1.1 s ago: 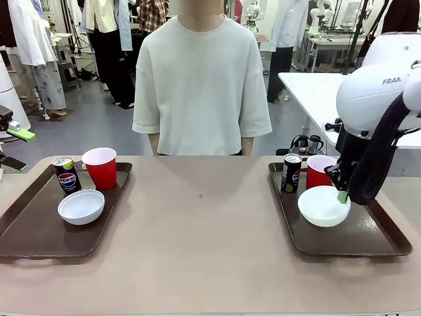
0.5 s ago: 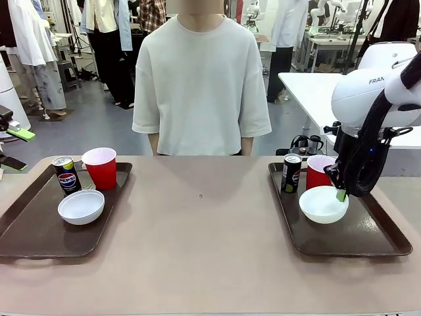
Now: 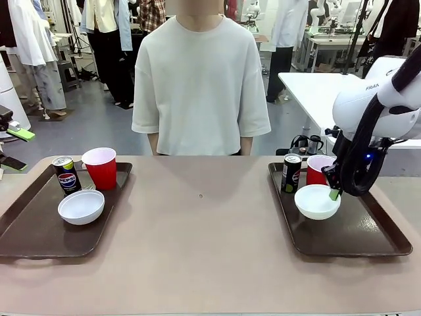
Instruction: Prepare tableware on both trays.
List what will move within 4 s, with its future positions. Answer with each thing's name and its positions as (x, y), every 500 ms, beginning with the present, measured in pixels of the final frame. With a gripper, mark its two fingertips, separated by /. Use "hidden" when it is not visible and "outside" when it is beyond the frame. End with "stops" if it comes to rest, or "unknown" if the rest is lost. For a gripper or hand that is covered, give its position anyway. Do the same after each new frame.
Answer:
robot's right gripper: (336, 200)/(333, 200) (341, 208)/(325, 207) (342, 200)/(325, 198) (321, 191)/(301, 184) (291, 192)/(278, 169) (318, 151)/(312, 118) (314, 185)/(302, 153) (318, 176)/(307, 144) (318, 176)/(307, 144)

